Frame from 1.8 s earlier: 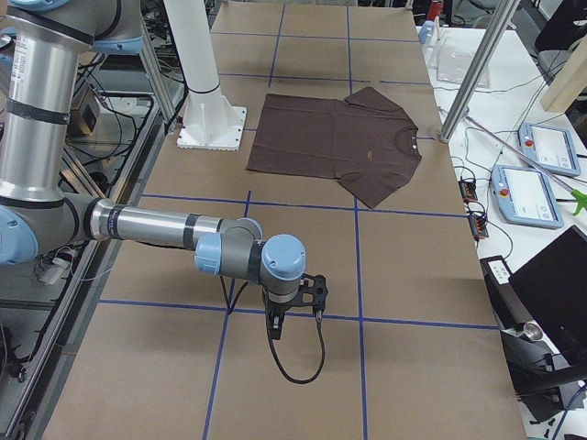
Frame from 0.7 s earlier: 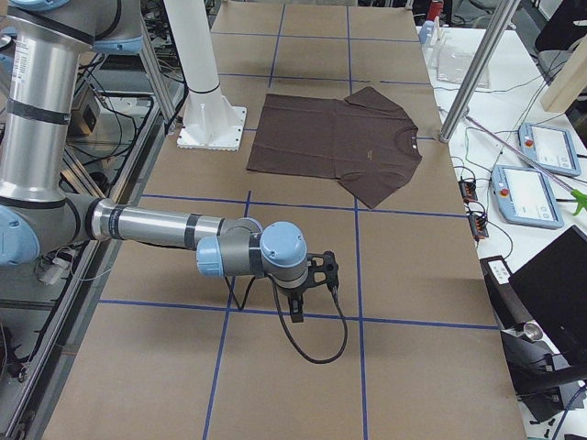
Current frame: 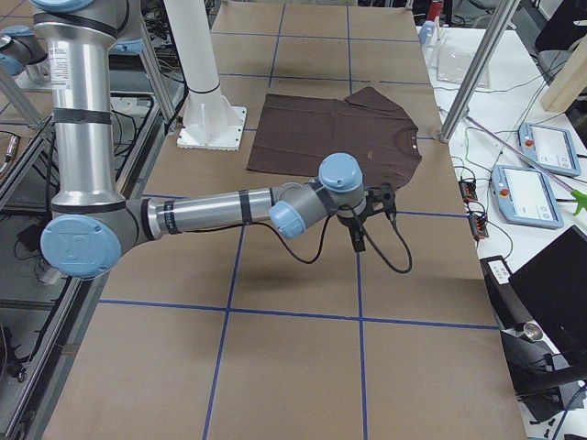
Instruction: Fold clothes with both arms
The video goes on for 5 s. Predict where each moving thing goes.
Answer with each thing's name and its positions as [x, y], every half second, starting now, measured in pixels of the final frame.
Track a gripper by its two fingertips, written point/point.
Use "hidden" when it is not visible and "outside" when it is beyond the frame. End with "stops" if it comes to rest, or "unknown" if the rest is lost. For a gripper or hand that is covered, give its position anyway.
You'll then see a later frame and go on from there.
robot's left gripper: outside outside outside outside outside outside outside outside outside outside [365, 13]/[355, 20]
robot's right gripper: [355, 218]/[360, 247] [381, 187]/[384, 210] [377, 190]/[379, 209] [371, 196]/[372, 214] [370, 196]/[371, 212] [372, 200]/[373, 207] [376, 197]/[376, 197] [381, 165]/[381, 165] [378, 150]/[377, 154] [379, 140]/[377, 156] [386, 160]/[389, 180]

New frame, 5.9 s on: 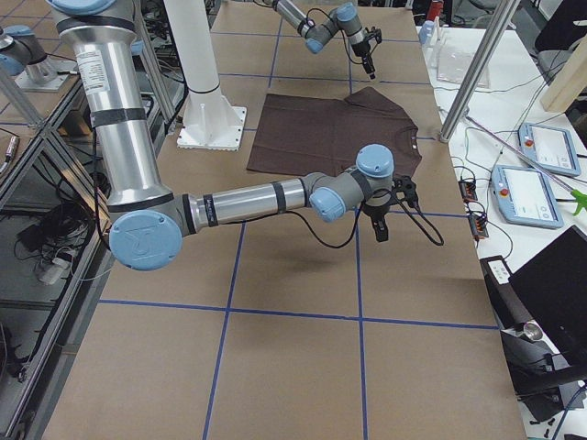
robot's left gripper: [373, 73]/[373, 79] [371, 81]/[372, 88] [367, 86]/[367, 92] [368, 90]/[368, 91] [369, 89]/[369, 89] [368, 93]/[368, 94] [368, 109]/[368, 109] [367, 105]/[367, 112] [352, 87]/[349, 96] [325, 86]/[321, 95] [293, 85]/[290, 92]
robot's right gripper: [372, 213]/[380, 238] [370, 216]/[377, 241] [369, 217]/[377, 242] [369, 216]/[377, 242] [369, 215]/[376, 241] [369, 215]/[376, 241] [369, 215]/[377, 240] [369, 210]/[376, 235] [340, 176]/[341, 200] [294, 152]/[288, 172] [268, 150]/[260, 169]

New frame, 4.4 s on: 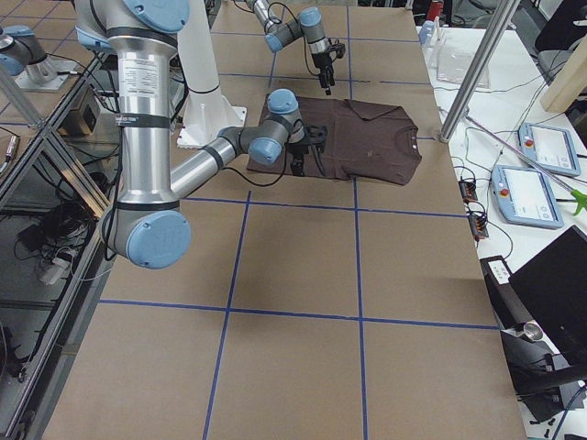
robot's left gripper: [331, 87]/[328, 96] [299, 84]/[296, 91] [278, 90]/[277, 95] [272, 92]/[271, 96] stops
robot's right gripper: [304, 154]/[300, 175] [271, 150]/[264, 169] [264, 149]/[257, 168] [264, 149]/[257, 168] [264, 150]/[257, 168] [264, 150]/[257, 169] [264, 150]/[257, 168] [264, 153]/[256, 167] [256, 161]/[250, 171] [252, 163]/[248, 171] [251, 165]/[248, 171]

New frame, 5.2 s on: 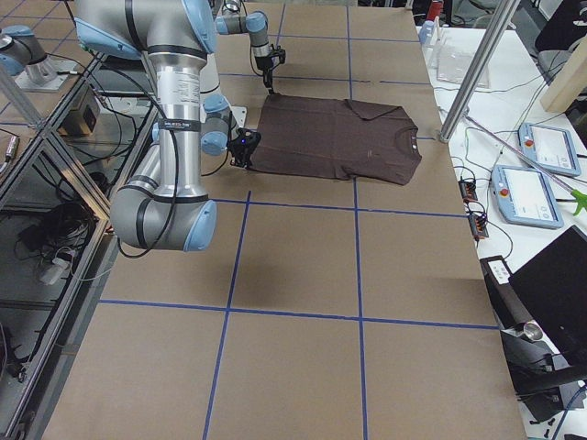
dark brown T-shirt: [333, 139] [333, 139] [328, 134] [320, 131] [324, 132] [332, 134] [341, 136] [344, 137] stops
robot's left gripper: [272, 95]/[272, 95] [272, 95]/[272, 95] [263, 72]/[263, 72] [259, 53]/[259, 53] [294, 55]/[294, 55] [325, 60]/[325, 60] [351, 75]/[351, 75] [364, 92]/[364, 92] [364, 94]/[364, 94] [364, 93]/[364, 94] [355, 76]/[350, 86]
robot's right gripper: [251, 165]/[248, 170] [250, 167]/[250, 168] [246, 146]/[245, 147] [246, 126]/[246, 127] [280, 117]/[280, 118] [320, 125]/[319, 125] [352, 137]/[351, 138] [370, 162]/[370, 162] [372, 171]/[372, 171] [374, 168]/[371, 175] [374, 161]/[369, 177]

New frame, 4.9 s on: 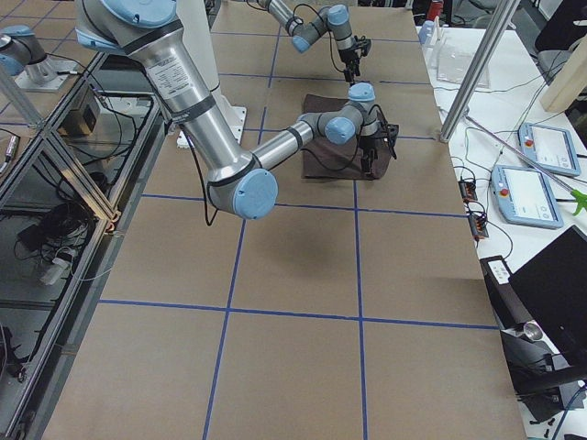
dark brown T-shirt: [346, 137] [346, 137] [346, 137] [346, 137] [346, 137] [352, 131] [363, 121] [370, 115] [374, 115] stops
robot's left gripper: [357, 78]/[353, 88] [327, 80]/[324, 88] [308, 95]/[308, 99] [304, 99]/[304, 102] [304, 100]/[304, 100] [321, 89]/[321, 89] [366, 78]/[366, 78] [398, 77]/[398, 77] [395, 69]/[394, 76] [390, 65]/[387, 76] [389, 66]/[386, 77]
robot's right gripper: [375, 161]/[370, 176] [371, 159]/[367, 176] [371, 158]/[366, 175] [370, 158]/[366, 175] [370, 159]/[366, 176] [370, 159]/[366, 176] [370, 156]/[365, 173] [365, 148]/[360, 165] [358, 139]/[353, 155] [361, 133]/[357, 142] [356, 135]/[353, 143]

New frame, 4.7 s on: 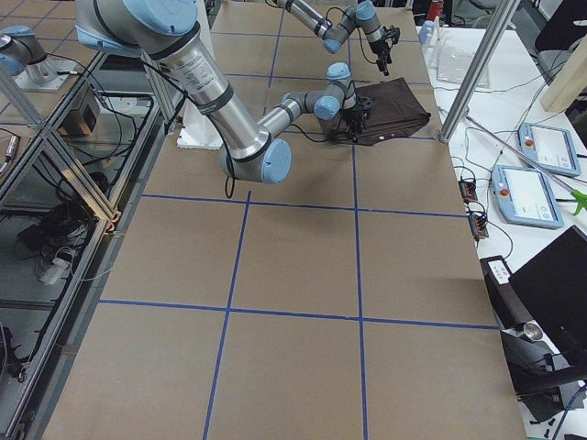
dark brown T-shirt: [378, 114] [378, 114] [378, 114] [378, 114] [378, 114] [377, 114] [370, 117] [355, 125] [337, 135] stops
robot's right gripper: [359, 134]/[355, 143] [355, 135]/[352, 142] [352, 135]/[349, 142] [352, 138]/[349, 145] [351, 140]/[349, 145] [350, 142]/[350, 142] [346, 139]/[346, 139] [312, 147]/[311, 147] [293, 153]/[292, 157] [285, 139]/[284, 153] [278, 140]/[281, 148]

